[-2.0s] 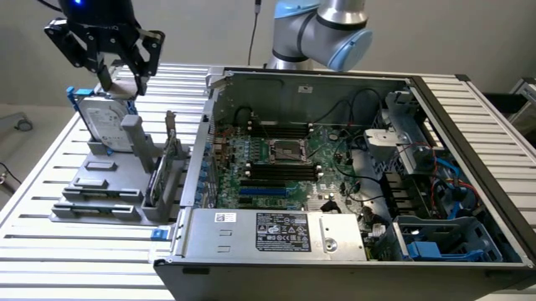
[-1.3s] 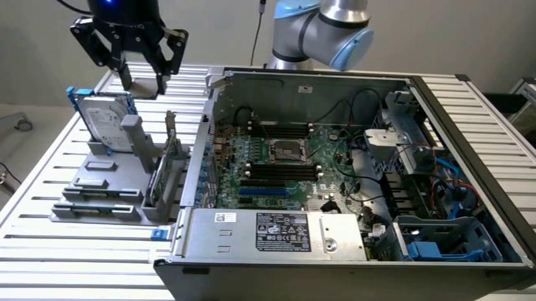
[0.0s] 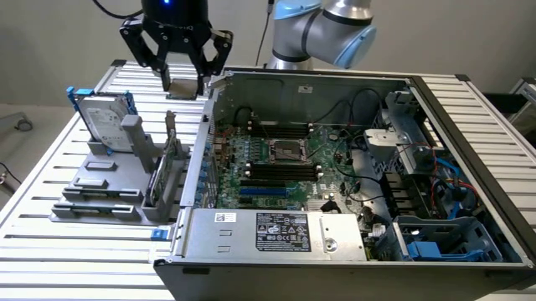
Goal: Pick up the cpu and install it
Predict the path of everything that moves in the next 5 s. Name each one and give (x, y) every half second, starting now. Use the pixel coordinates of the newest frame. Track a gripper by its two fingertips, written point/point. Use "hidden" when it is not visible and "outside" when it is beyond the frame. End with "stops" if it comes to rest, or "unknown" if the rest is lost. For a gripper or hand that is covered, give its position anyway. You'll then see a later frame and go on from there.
square silver CPU: (183, 89) (198, 89) (213, 88) (229, 87) (247, 88) (257, 89) (267, 91) (277, 93) (283, 96) (287, 100) (291, 103)
gripper: (201, 93)/(172, 90) (215, 93)/(186, 90) (230, 92)/(202, 89) (244, 91)/(216, 88) (257, 91)/(231, 89) (270, 93)/(244, 90) (282, 94)/(257, 91) (289, 96)/(265, 94) (295, 99)/(271, 97) (299, 102)/(275, 100) (302, 105)/(280, 103)

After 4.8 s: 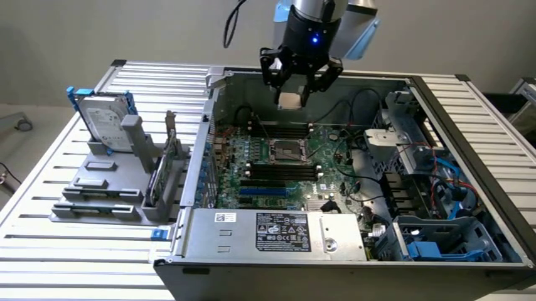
square silver CPU: (290, 102) (292, 105) (293, 108) (292, 112) stops
gripper: (301, 104)/(278, 102) (304, 107)/(281, 105) (303, 111)/(281, 109) (303, 114)/(281, 112) stops

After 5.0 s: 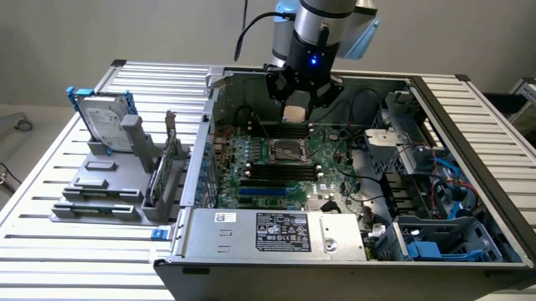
square silver CPU: (294, 115) (295, 115) (295, 115) (296, 115) (296, 116) (297, 118) (297, 120) (298, 122) stops
gripper: (305, 117)/(283, 114) (306, 118)/(284, 113) (307, 118)/(286, 112) (308, 119)/(287, 112) (308, 121)/(288, 112) (309, 122)/(289, 113) (309, 125)/(291, 114) (309, 127)/(292, 116) (309, 130)/(293, 118) stops

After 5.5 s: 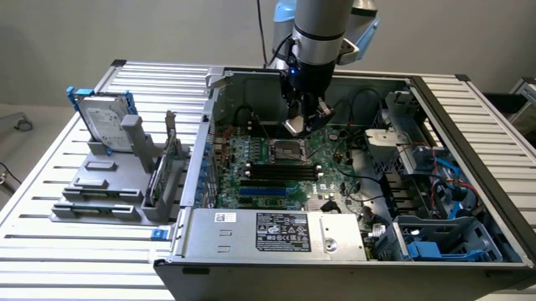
square silver CPU: (296, 126) (295, 126) (293, 127) (292, 127) (290, 127) (290, 128) (290, 129) (290, 130) (290, 131) (289, 133) (289, 135)
gripper: (305, 133)/(293, 119) (305, 134)/(293, 119) (303, 134)/(292, 119) (299, 134)/(289, 119) (297, 135)/(287, 119) (296, 135)/(287, 120) (295, 136)/(288, 121) (295, 137)/(288, 121) (294, 139)/(290, 123) (294, 142)/(290, 126) (293, 146)/(291, 130)

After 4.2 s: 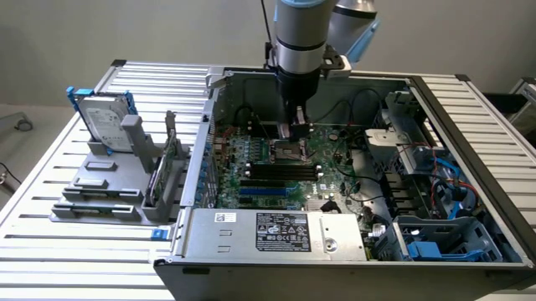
square silver CPU: (290, 131) (289, 134) (289, 136) (288, 139) (288, 141) (288, 143) (288, 144) stops
gripper: (294, 140)/(290, 124) (293, 144)/(291, 128) (292, 147)/(290, 131) (290, 149)/(289, 133) (290, 150)/(289, 134) (289, 151)/(288, 135) (289, 153)/(288, 137) (289, 154)/(288, 138) stops

